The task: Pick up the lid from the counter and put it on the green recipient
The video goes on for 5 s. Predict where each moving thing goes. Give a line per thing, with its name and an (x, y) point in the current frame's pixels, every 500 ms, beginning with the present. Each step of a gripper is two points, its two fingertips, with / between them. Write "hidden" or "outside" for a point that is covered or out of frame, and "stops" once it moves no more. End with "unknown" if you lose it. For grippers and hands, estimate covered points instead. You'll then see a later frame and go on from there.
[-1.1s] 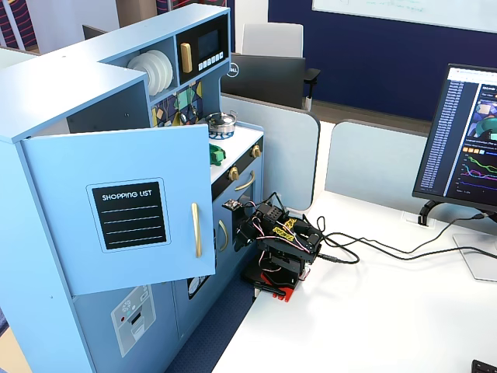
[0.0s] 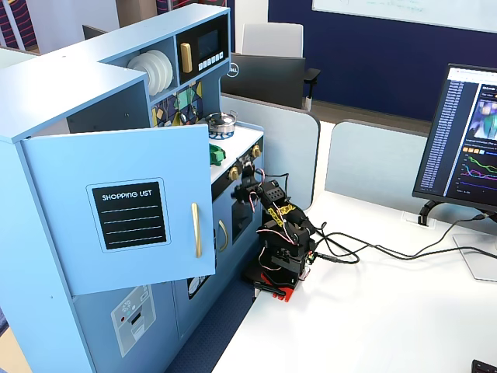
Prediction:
green lid: (207, 153) (207, 153) (207, 153) (200, 144) (193, 135) (186, 127) hidden hidden hidden hidden hidden
black robot gripper: (231, 194)/(234, 197) (213, 163)/(217, 166) (210, 159)/(210, 162) (205, 150)/(205, 154) (200, 141)/(200, 145) (195, 133)/(195, 137) (193, 142)/(193, 146) (193, 147)/(191, 153) (197, 147)/(193, 156) (203, 145)/(200, 155) (211, 188)/(210, 195)

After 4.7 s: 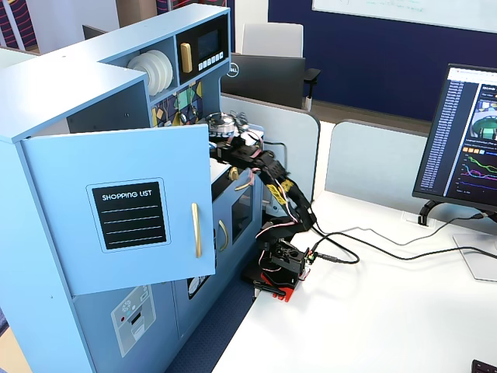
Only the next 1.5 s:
black robot gripper: (206, 144)/(203, 154) (215, 218)/(215, 223) (228, 250)/(229, 253) (235, 251)/(236, 253)

